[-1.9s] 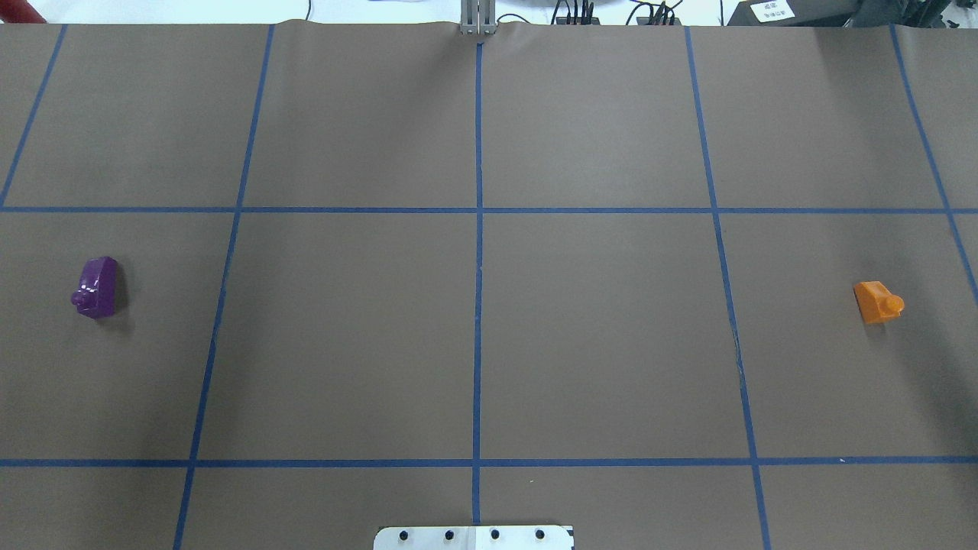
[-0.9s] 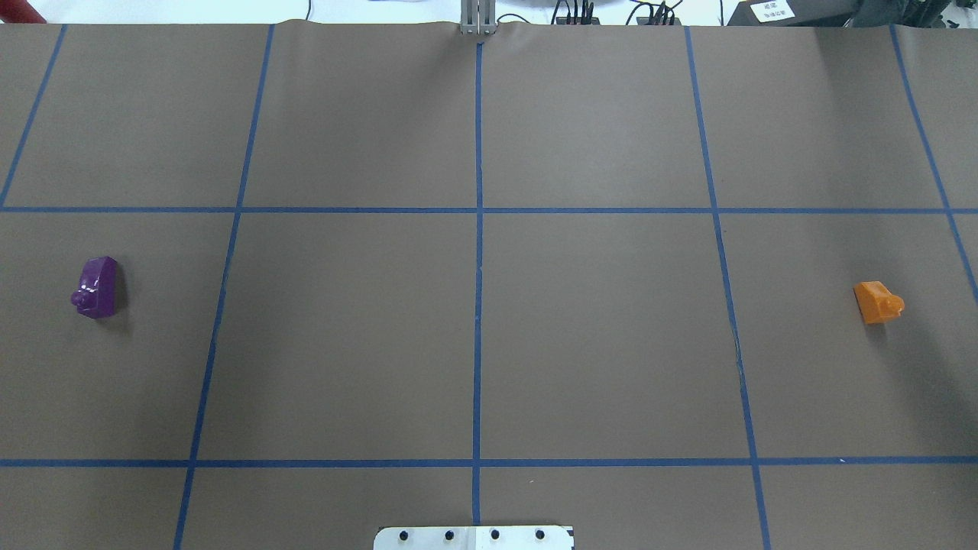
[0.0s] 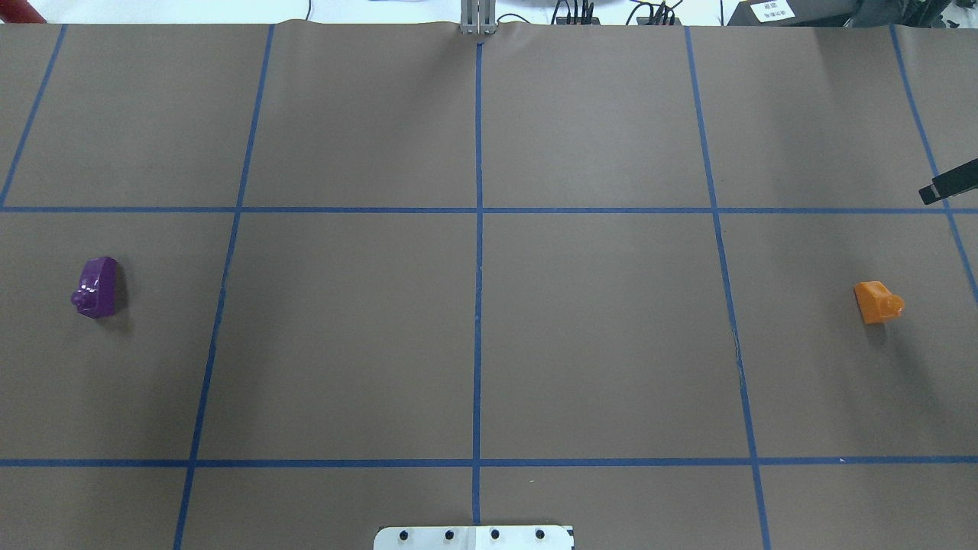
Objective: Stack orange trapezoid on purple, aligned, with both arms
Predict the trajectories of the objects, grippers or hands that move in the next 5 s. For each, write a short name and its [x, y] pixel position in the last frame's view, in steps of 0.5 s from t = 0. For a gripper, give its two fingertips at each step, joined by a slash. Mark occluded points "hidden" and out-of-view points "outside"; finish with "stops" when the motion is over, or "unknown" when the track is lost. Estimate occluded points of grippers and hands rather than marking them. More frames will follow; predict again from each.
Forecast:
purple trapezoid block: [96, 287] [96, 287] [96, 287] [101, 286] [115, 281] [247, 266] [379, 252] [456, 265] [472, 281] stops
robot's left gripper: outside outside/[38, 259] [65, 289]/[118, 284] [93, 300]/[128, 297] [117, 292]/[137, 291] [223, 262]/[245, 262] [381, 257]/[403, 260] [456, 278]/[477, 281] [474, 295]/[494, 297] stops

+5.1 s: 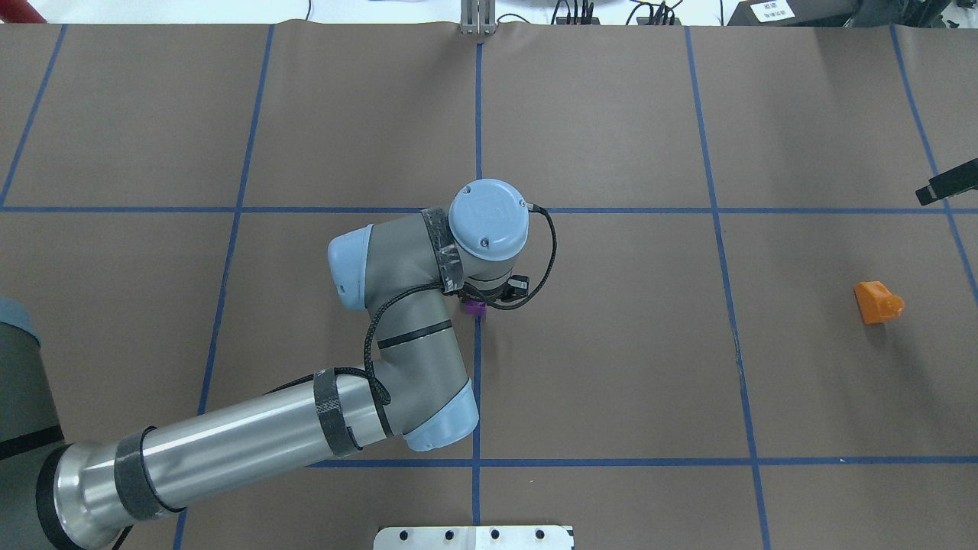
orange trapezoid block: [877, 302] [877, 302] [877, 302] [877, 302] [877, 302] [877, 302] [877, 302] [877, 302] [876, 302] [867, 294] [829, 267]
robot's left gripper: [471, 295]/[491, 298] [462, 294]/[497, 299] [425, 266]/[482, 276] [249, 231]/[302, 252] [60, 190]/[108, 219] [24, 188]/[72, 215] stops
robot's right gripper: [922, 197]/[976, 181] [922, 197]/[976, 181] [929, 206]/outside [935, 237]/outside [912, 266]/[969, 261] [881, 292]/[934, 283] [862, 287]/[914, 280] [862, 294]/[901, 288] [859, 303]/[892, 297] [863, 301]/[881, 297] [820, 268]/[839, 264]

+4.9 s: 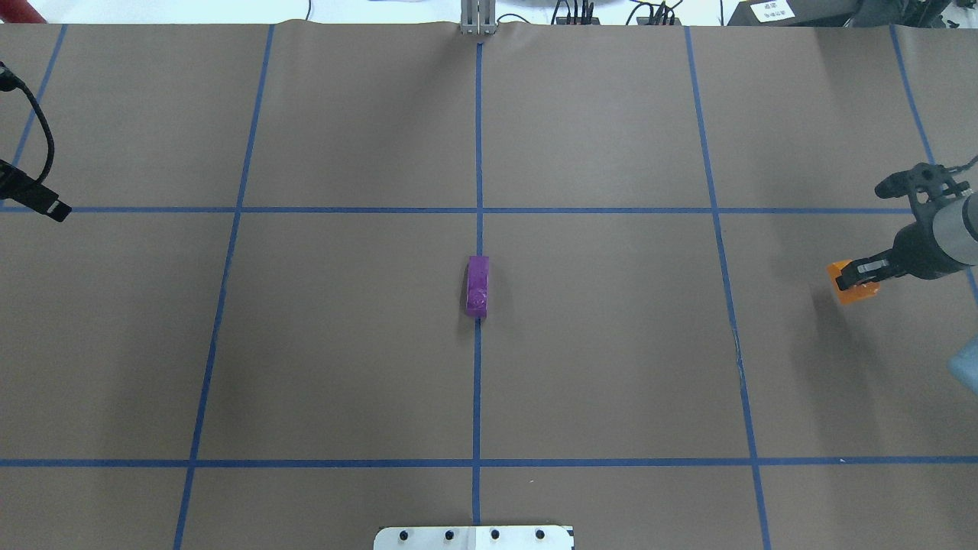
orange trapezoid block: [853, 281] [765, 239] [644, 240] [521, 265] [475, 272] [478, 273] [479, 277] [478, 281] stops
robot's right gripper: [839, 283]/[858, 278] [745, 236]/[764, 233] [629, 240]/[650, 237] [502, 265]/[525, 264] [463, 271]/[486, 270] [468, 269]/[490, 268] [468, 275]/[490, 274] [468, 280]/[490, 279] stops

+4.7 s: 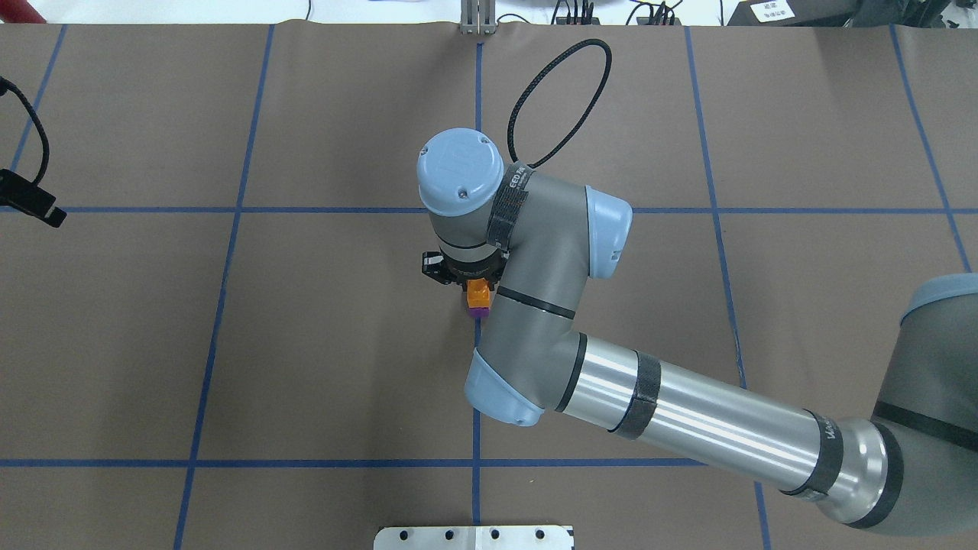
robot's left gripper: [14, 202]/[69, 221] [14, 202]/[69, 221] [14, 202]/[69, 221] [14, 203]/[69, 221] [14, 203]/[69, 222] [15, 203]/[70, 222] [15, 202]/[70, 221] [4, 205]/[60, 224] outside/[1, 226] outside outside
robot's right gripper: [468, 285]/[490, 284] [467, 288]/[489, 287] [467, 291]/[488, 290] [467, 296]/[489, 294] [468, 301]/[490, 299] [460, 302]/[498, 299] [449, 275]/[508, 272] [484, 200]/[547, 201] [619, 158]/[684, 147] [829, 150]/[888, 131] outside

